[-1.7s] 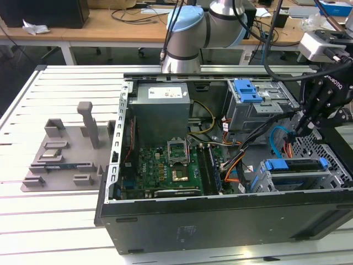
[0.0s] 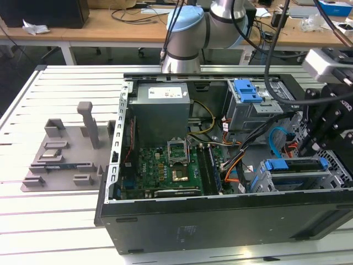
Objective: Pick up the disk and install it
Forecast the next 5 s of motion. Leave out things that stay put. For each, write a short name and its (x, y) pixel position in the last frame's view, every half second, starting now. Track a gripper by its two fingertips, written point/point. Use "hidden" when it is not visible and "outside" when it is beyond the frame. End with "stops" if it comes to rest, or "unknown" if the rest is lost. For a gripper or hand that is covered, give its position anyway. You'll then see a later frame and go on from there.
gripper: (302, 147)/(304, 150) (306, 156)/(308, 159) stops

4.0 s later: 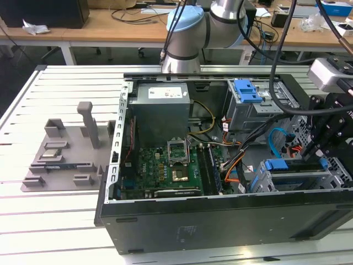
gripper: (306, 156)/(308, 159) (306, 157)/(307, 160) (307, 155)/(308, 159) (306, 155)/(308, 158) (306, 155)/(308, 158) (305, 157)/(307, 160) (304, 157)/(306, 161) (305, 155)/(308, 161) (310, 147)/(314, 153) (317, 142)/(317, 143) (323, 133)/(323, 134)

